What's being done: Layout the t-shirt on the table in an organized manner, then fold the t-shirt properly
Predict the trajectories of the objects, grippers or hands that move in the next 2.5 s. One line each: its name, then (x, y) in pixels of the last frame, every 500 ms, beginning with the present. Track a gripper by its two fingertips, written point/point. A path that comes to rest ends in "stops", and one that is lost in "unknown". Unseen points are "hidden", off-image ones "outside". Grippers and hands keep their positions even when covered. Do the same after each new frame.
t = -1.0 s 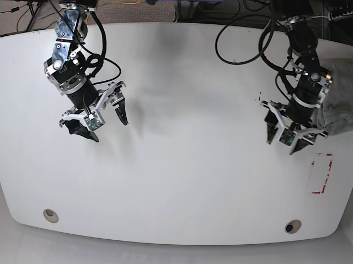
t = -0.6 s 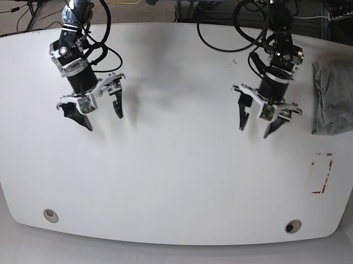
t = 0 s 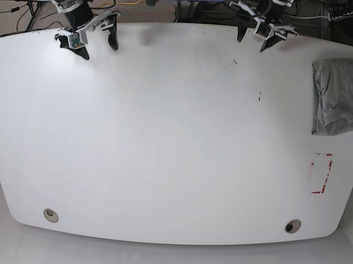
robot's left gripper: (261, 50)/(243, 42) (279, 9)/(261, 1) outside outside outside (264, 3)/(251, 1)
robot's right gripper: (114, 51)/(89, 59) outside outside outside outside outside

